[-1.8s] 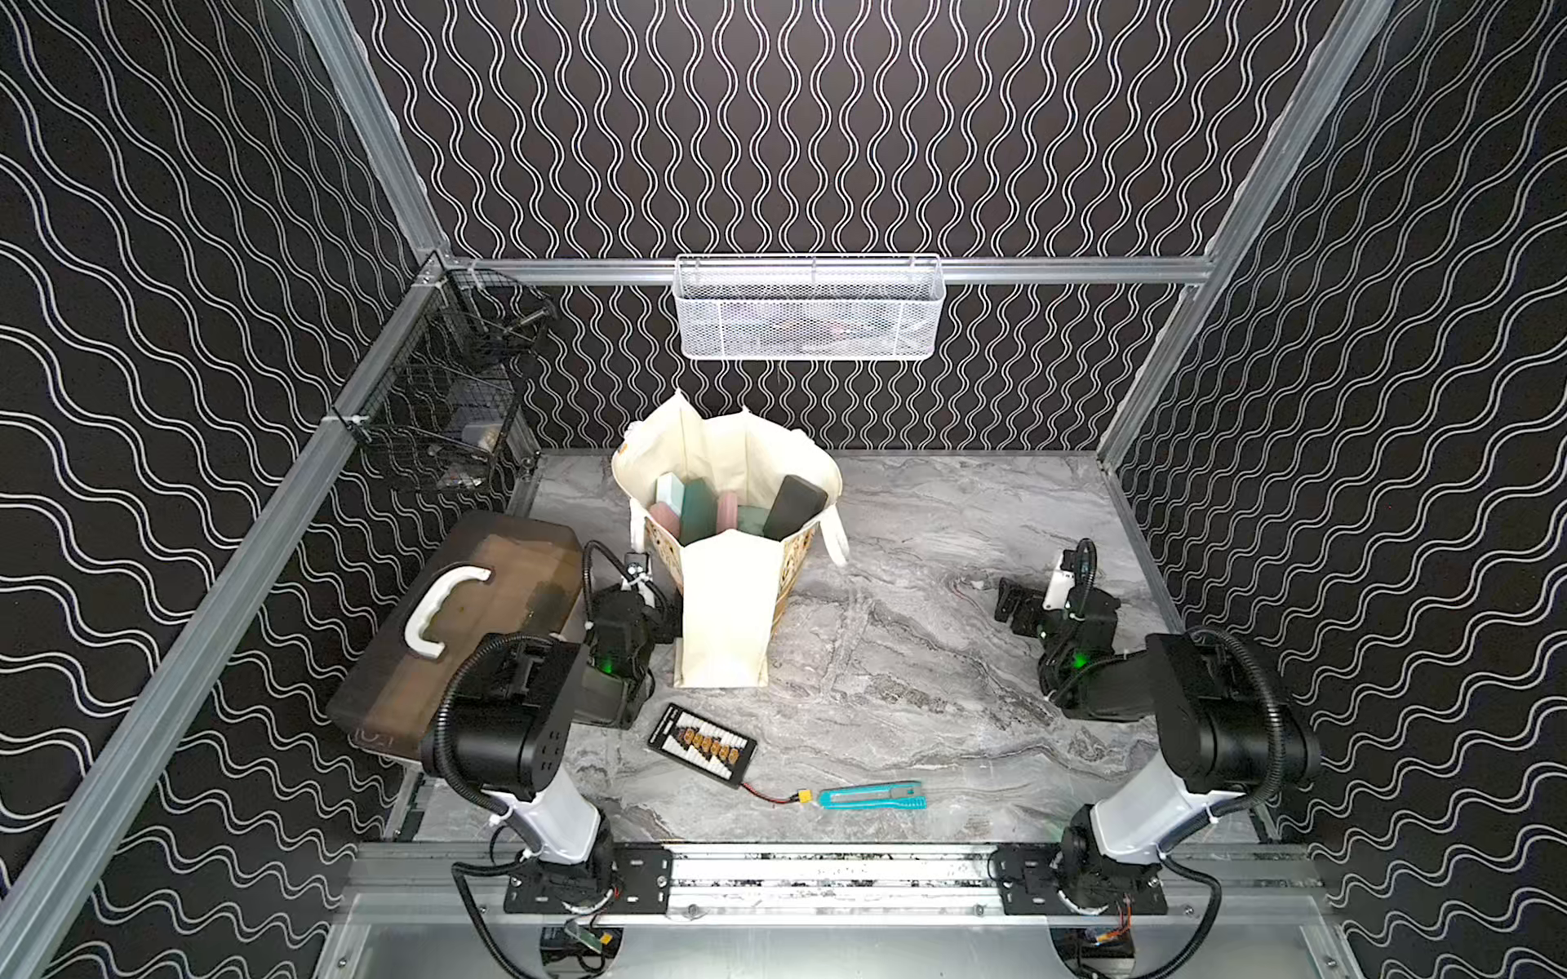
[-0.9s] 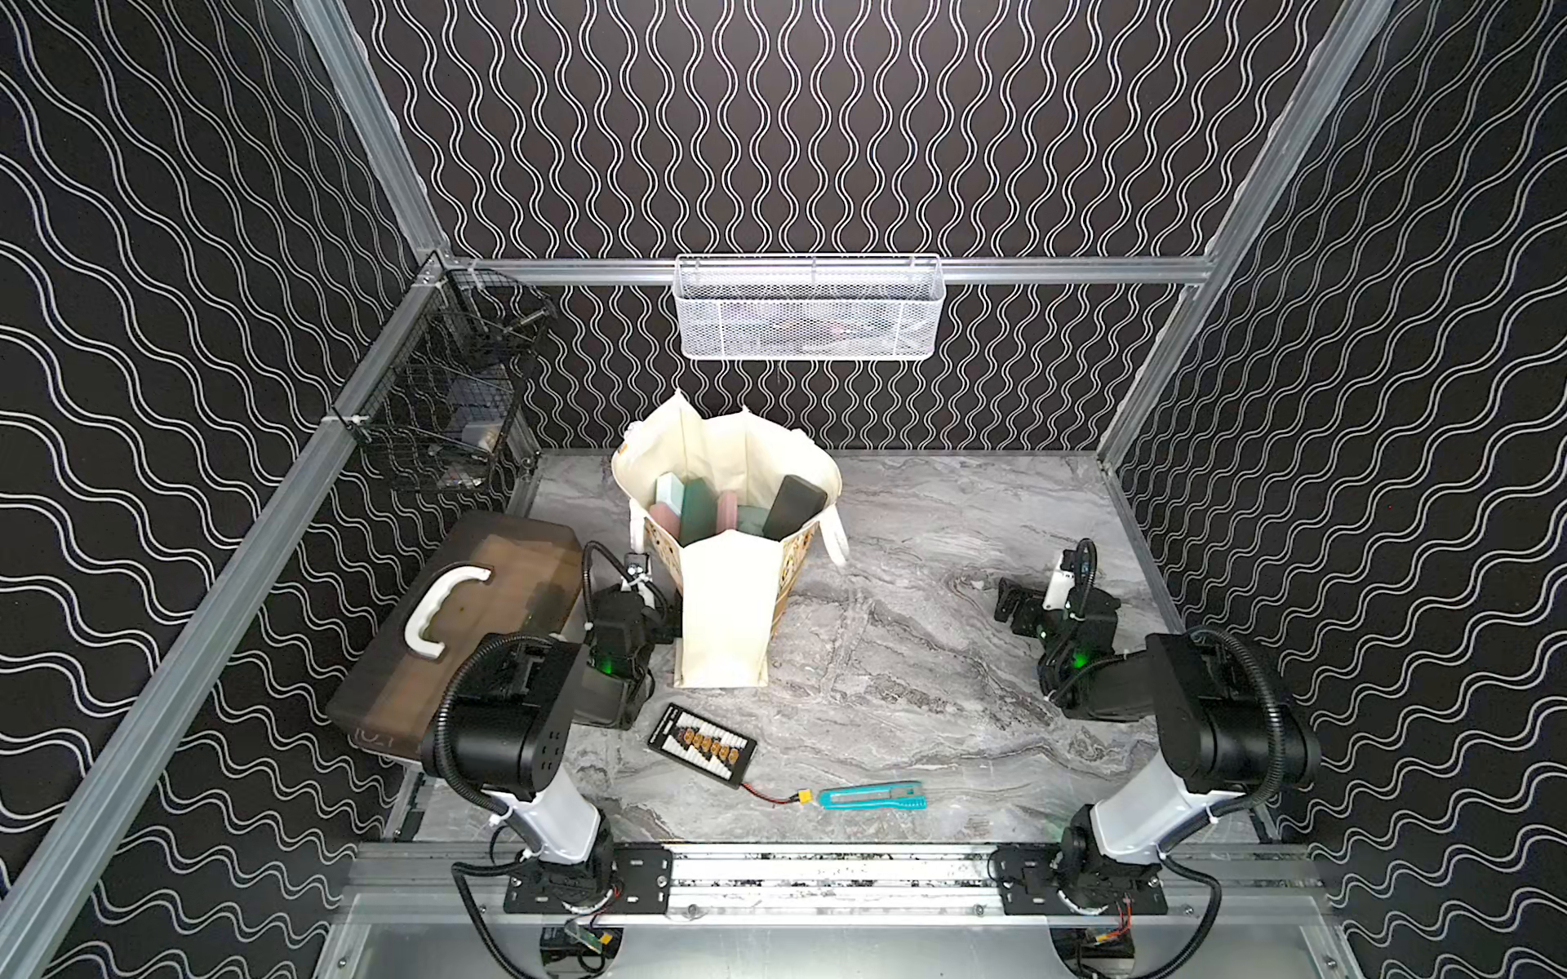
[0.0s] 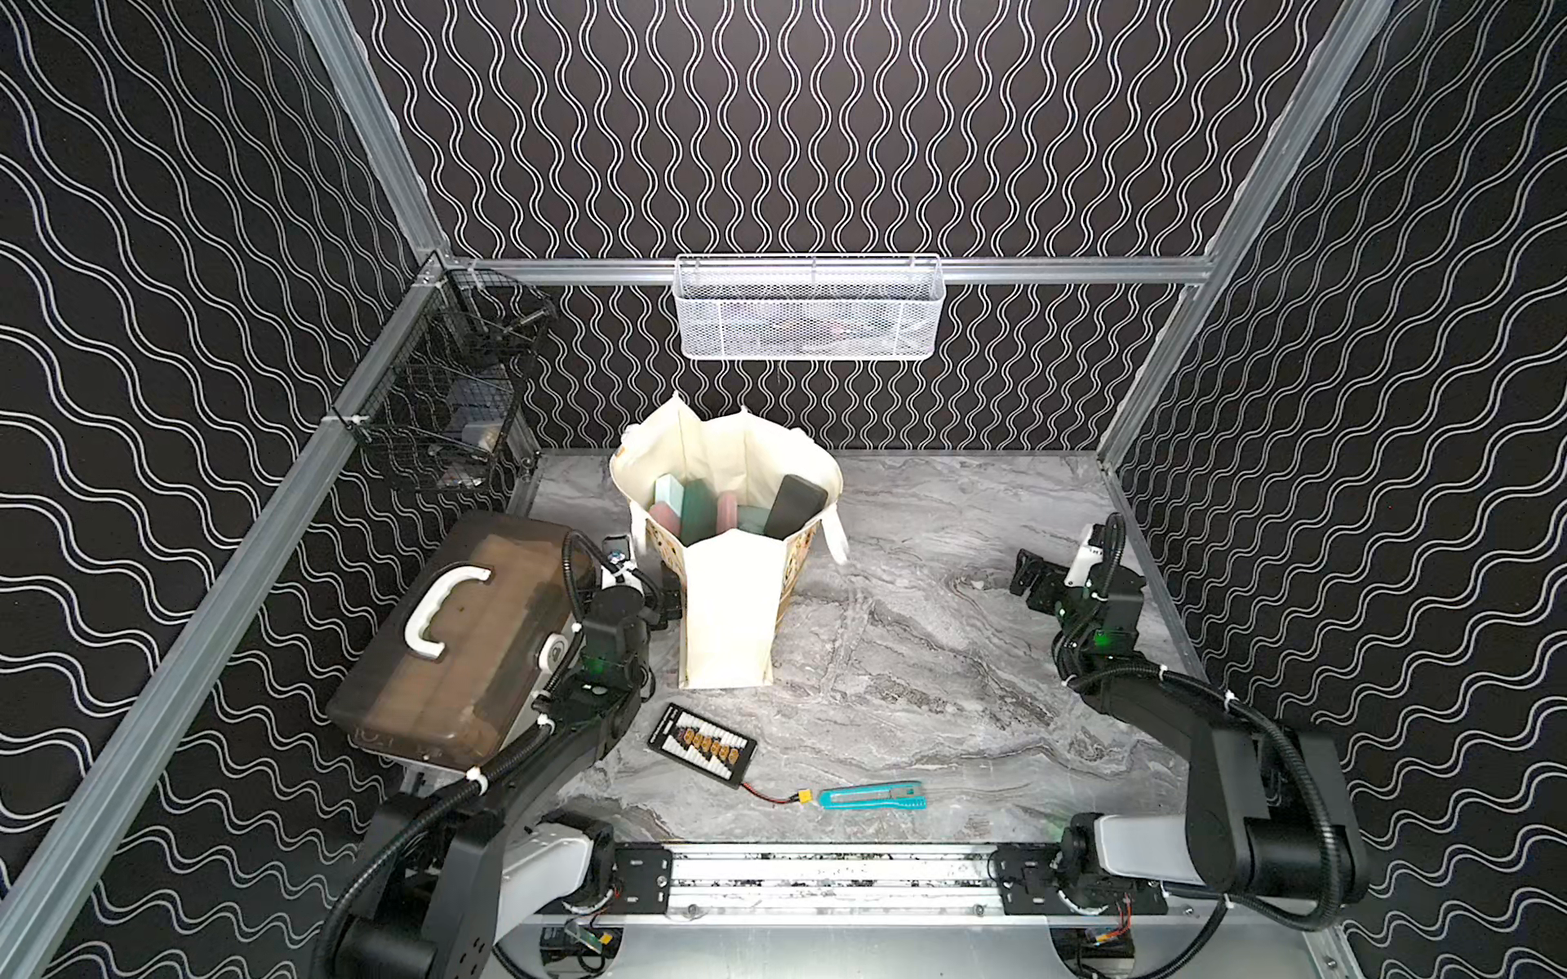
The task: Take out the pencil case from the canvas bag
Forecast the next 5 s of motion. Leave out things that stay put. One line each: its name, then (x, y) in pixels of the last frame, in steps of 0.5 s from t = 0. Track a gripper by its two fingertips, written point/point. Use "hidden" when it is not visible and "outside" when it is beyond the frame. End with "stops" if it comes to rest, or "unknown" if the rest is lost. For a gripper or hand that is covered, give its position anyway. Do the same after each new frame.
cream canvas bag: (727, 538) (724, 538) (722, 538) (722, 538) (739, 542) (767, 549) (803, 553) (814, 555) (817, 555) (816, 553) (777, 545)
black pencil case: (788, 516) (787, 516) (786, 516) (786, 516) (802, 521) (828, 529) (867, 538) (877, 542) (881, 543) (881, 543) (837, 551)
pink pencil case: (666, 521) (663, 521) (661, 521) (661, 521) (676, 523) (701, 527) (735, 526) hidden hidden hidden hidden
dark green pencil case: (698, 514) (694, 514) (693, 514) (693, 514) (707, 517) (731, 523) (766, 524) (773, 520) (775, 518) (774, 517) (747, 499)
robot's left gripper: (598, 572)/(664, 567) (543, 609)/(605, 569) (554, 584)/(626, 553) (569, 504)/(649, 489) (583, 510)/(663, 501) (588, 516)/(666, 508) (626, 507)/(698, 496) (671, 500)/(728, 484) (694, 503)/(724, 494) (716, 497)/(719, 496) (719, 450)/(722, 450)
robot's right gripper: (1021, 553)/(1076, 570) (1035, 533)/(1077, 565) (1016, 512)/(1053, 551) (875, 493)/(919, 519) (805, 495)/(845, 513) (838, 504)/(839, 505) (921, 527)/(922, 528) (936, 540)/(937, 541) (935, 541)/(937, 542) (934, 542)/(935, 543) (888, 556)/(889, 557)

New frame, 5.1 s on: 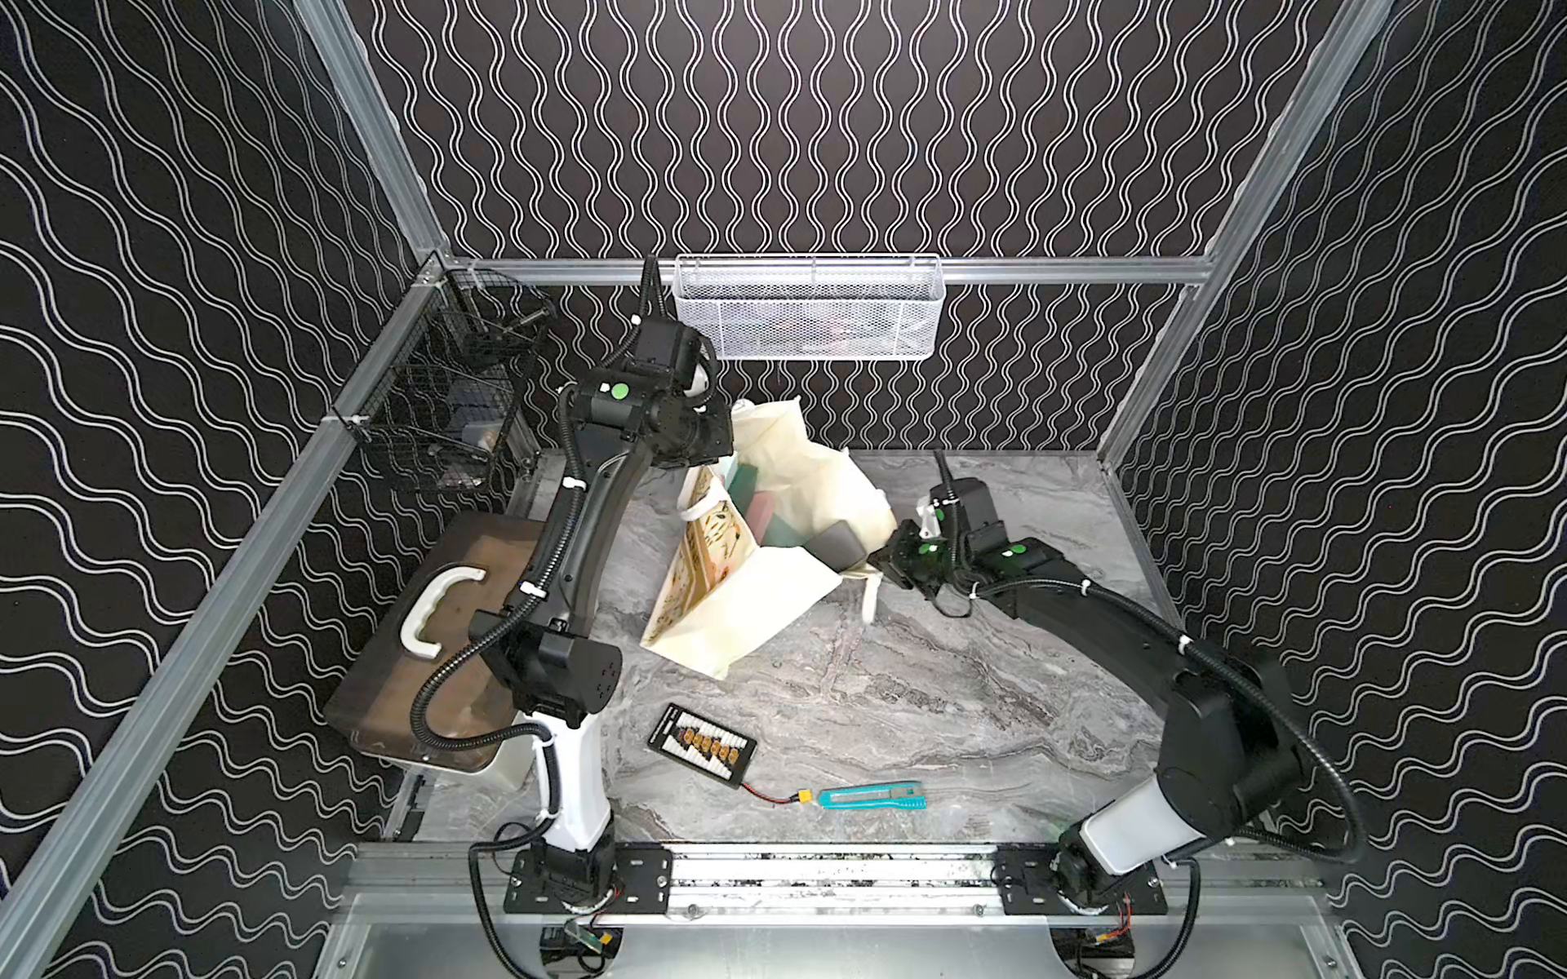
black pencil case: (825, 553) (801, 565) (776, 578) (786, 592) (808, 605) stops
dark green pencil case: (739, 494) (742, 493) (744, 492) (757, 502) (774, 519) (775, 522) (774, 529) (782, 549) stops
robot's left gripper: (720, 448)/(723, 448) (732, 448)/(734, 448) (735, 457)/(738, 456) (744, 455)/(747, 455) (750, 440)/(752, 439) stops
robot's right gripper: (867, 560)/(868, 561) (827, 567)/(840, 577) (862, 558)/(893, 570) (831, 573)/(854, 585) (834, 566)/(863, 580) (837, 597)/(875, 598) (820, 618)/(861, 613) (832, 614)/(879, 598) (811, 621)/(840, 603) (815, 611)/(855, 594) (807, 621)/(859, 603)

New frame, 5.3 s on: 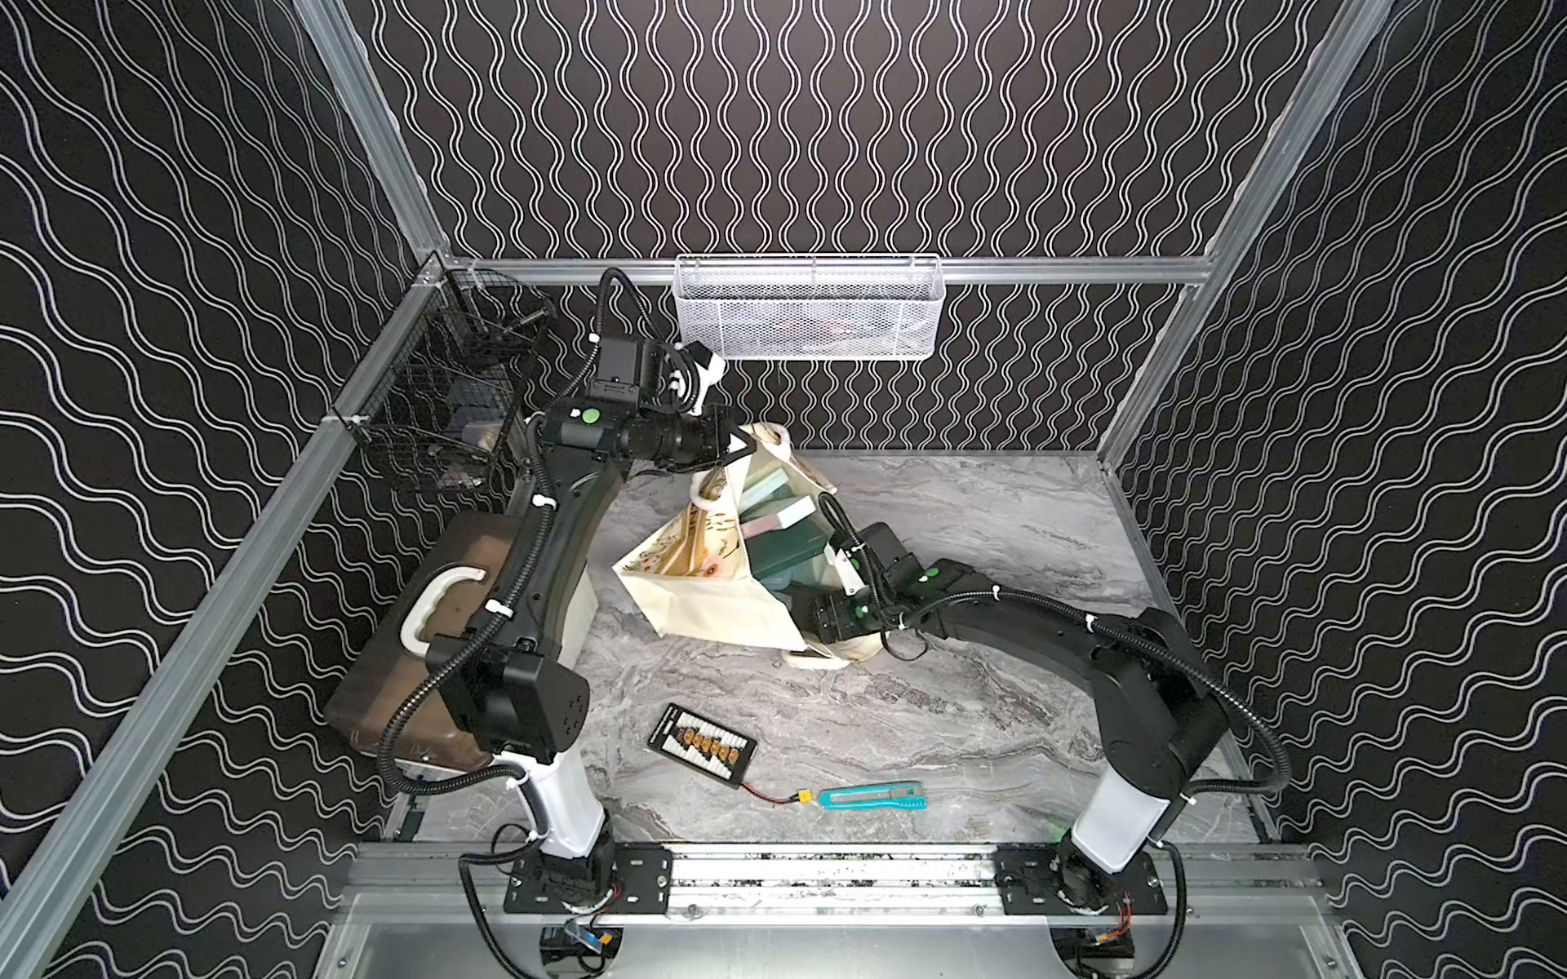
black pencil case: (803, 609) (798, 614) (801, 614) (816, 611) (838, 604) (870, 598) (904, 580) (952, 528) (1019, 493) (1051, 487) (1065, 488)
robot's left gripper: (754, 445)/(756, 444) (755, 444)/(756, 444) (760, 444)/(762, 443) (760, 441)/(762, 440) (756, 440)/(758, 440) (750, 438)/(752, 437) (726, 432)/(728, 431) (704, 431)/(706, 430) stops
robot's right gripper: (809, 624)/(852, 614) (813, 627)/(837, 624) (808, 622)/(831, 620) (814, 607)/(827, 605) (851, 608)/(865, 605) (881, 600)/(896, 596) (925, 597)/(941, 593) (958, 538)/(976, 537) (1030, 486)/(1043, 496) (1076, 477)/(1078, 491) (1082, 489)/(1079, 503)

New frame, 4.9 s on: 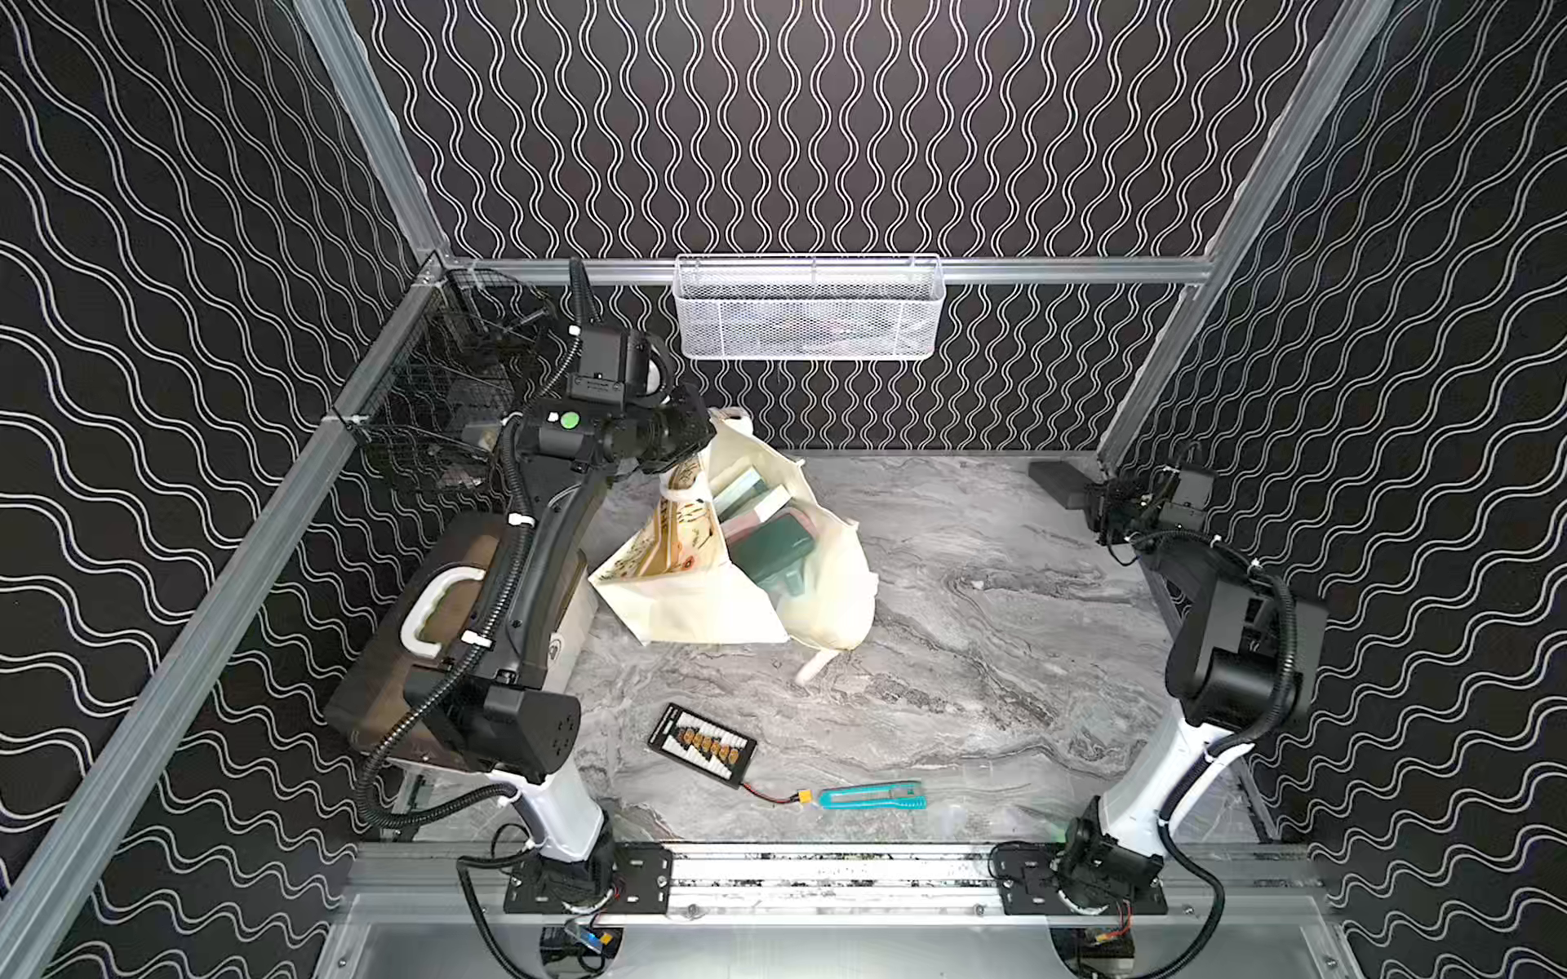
cream canvas bag: (739, 546) (739, 546) (739, 545) (737, 541) (741, 543) (751, 539) (759, 541) (761, 548) (766, 553) (779, 558) (781, 560)
dark green pencil case: (771, 548) (771, 549) (771, 550) (769, 546) (776, 548) (781, 548) (781, 558) (779, 565) (783, 570) stops
robot's left gripper: (713, 430)/(715, 428) (714, 429)/(716, 428) (714, 429)/(716, 427) (714, 422)/(717, 421) (722, 423)/(724, 422) (741, 417)/(743, 416) (755, 420)/(757, 419) (762, 426)/(764, 425) (767, 430)/(769, 429) (774, 435)/(776, 434) (782, 435)/(784, 435)
robot's right gripper: (1085, 485)/(1084, 500) (1075, 490)/(1072, 504) (1080, 490)/(1074, 521) (1086, 510)/(1086, 542) (1034, 481)/(1053, 510) (863, 540)/(888, 537) (789, 591)/(811, 571) (768, 584)/(791, 542) (777, 575)/(794, 527) stops

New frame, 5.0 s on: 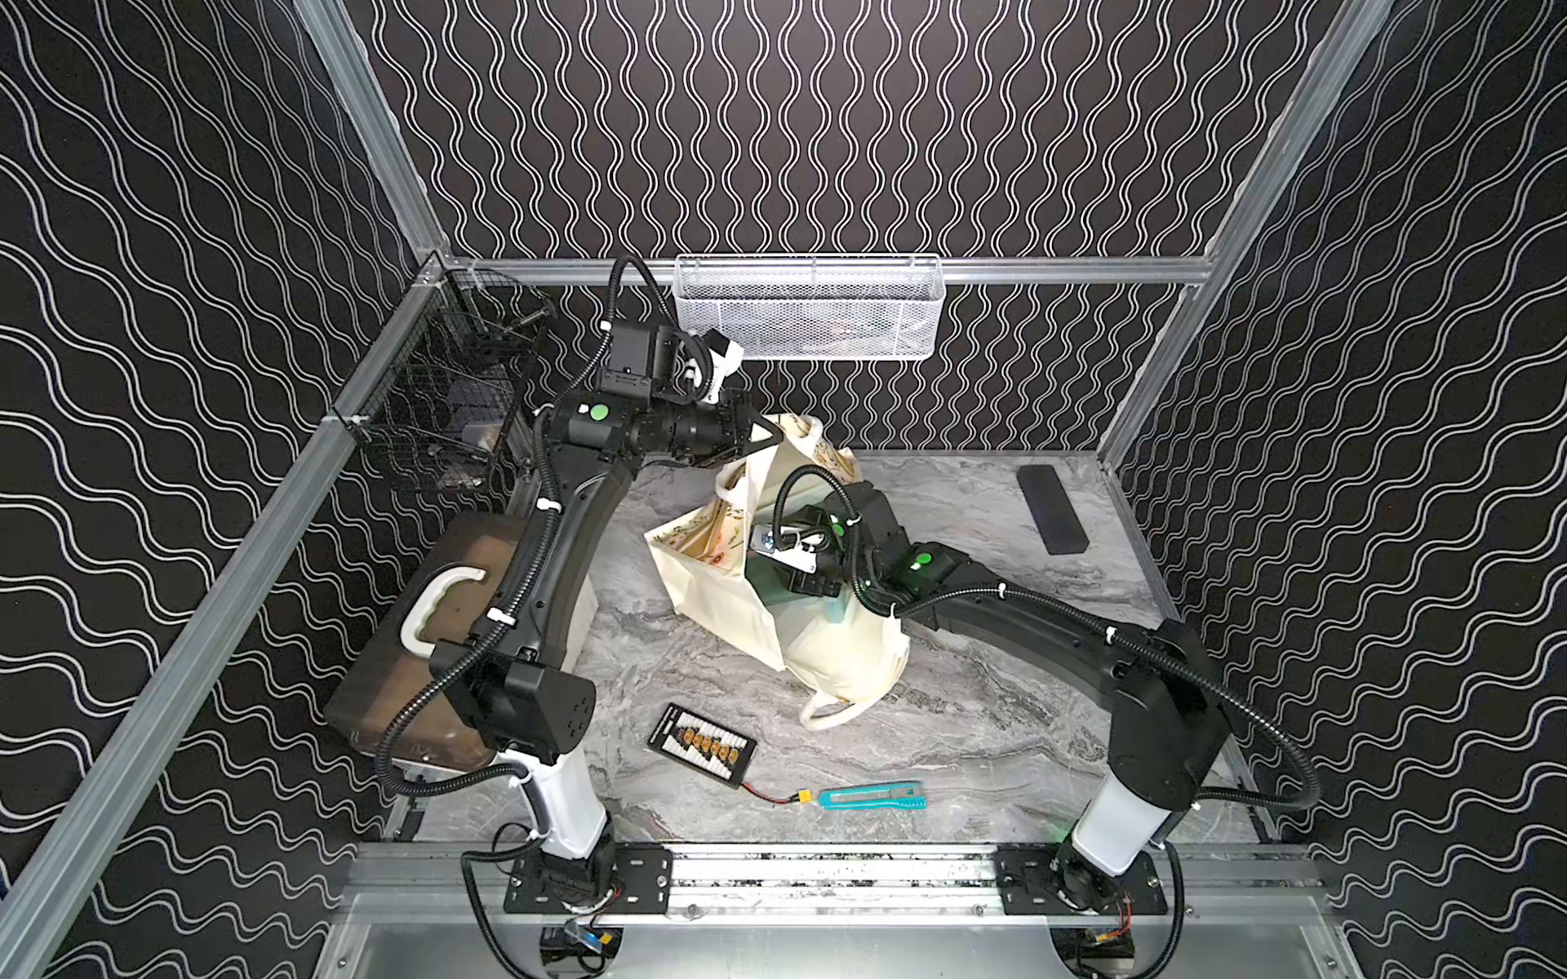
cream canvas bag: (781, 560) (781, 565) (782, 564) (788, 558) (778, 560) (742, 555) (725, 549) (725, 551) stops
pink pencil case: hidden hidden hidden (790, 534) (822, 535) (876, 540) (938, 528) (1058, 512) (1093, 551) (1122, 585) (1108, 585)
robot's left gripper: (782, 435)/(784, 435) (783, 438)/(785, 437) (785, 436)/(787, 435) (784, 436)/(786, 435) (772, 437)/(775, 436) (732, 431)/(734, 430) (707, 430)/(710, 429) (708, 434)/(711, 433) stops
robot's right gripper: (777, 566)/(788, 521) (775, 558)/(781, 531) (777, 550)/(781, 535) (801, 545)/(806, 531) (845, 548)/(854, 534) (906, 556)/(918, 545) (951, 536)/(965, 532) (1078, 510)/(1089, 517) (1157, 547)/(1162, 560) (1150, 589)/(1151, 602) (1140, 592)/(1139, 604)

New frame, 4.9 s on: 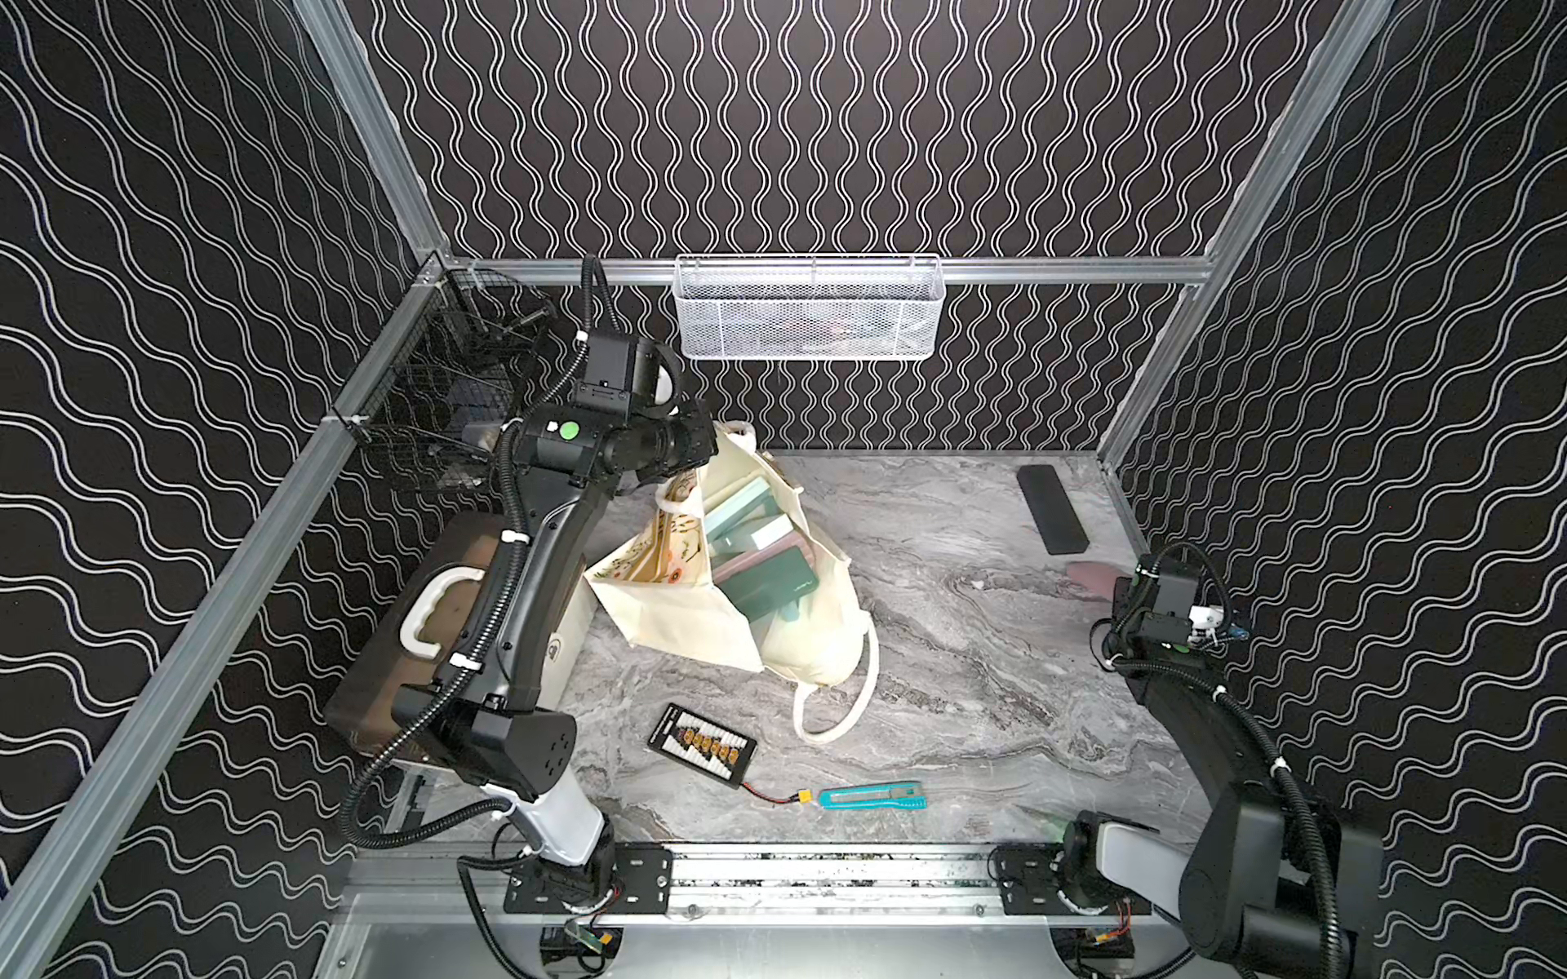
cream canvas bag: (727, 563) (727, 565) (727, 565) (729, 567) (730, 572) (741, 566) (758, 557) stops
robot's left gripper: (714, 442)/(717, 441) (714, 445)/(717, 443) (715, 444)/(718, 443) (717, 446)/(720, 445) (720, 451)/(722, 450) (728, 443)/(730, 442) (752, 436)/(755, 435) (758, 434)/(760, 433) stops
robot's right gripper: (1141, 592)/(1140, 605) (1132, 590)/(1130, 603) (1125, 584)/(1122, 613) (1118, 594)/(1118, 638) (1112, 603)/(1119, 662) (1114, 584)/(1140, 641) (968, 535)/(1018, 544) (844, 599)/(869, 550) (794, 655)/(802, 595) (790, 642)/(796, 589) (799, 620)/(808, 560)

